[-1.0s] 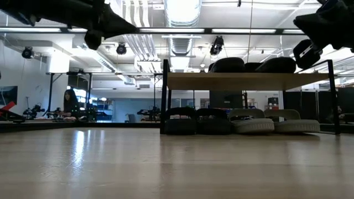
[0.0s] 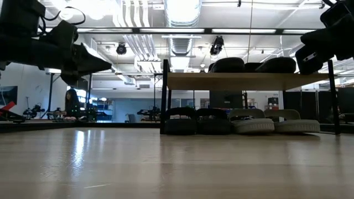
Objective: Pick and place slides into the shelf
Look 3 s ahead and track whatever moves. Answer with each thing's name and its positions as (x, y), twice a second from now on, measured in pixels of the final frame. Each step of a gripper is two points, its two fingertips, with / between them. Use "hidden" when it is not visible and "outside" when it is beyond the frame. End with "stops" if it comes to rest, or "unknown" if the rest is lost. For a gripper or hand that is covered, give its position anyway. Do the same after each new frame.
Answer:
robot's left gripper: (111, 62)/(111, 62) (113, 58)/(113, 58) (104, 31)/(104, 31) (87, 32)/(87, 32) (82, 32)/(82, 32) (90, 47)/(90, 47) (92, 55)/(92, 55)

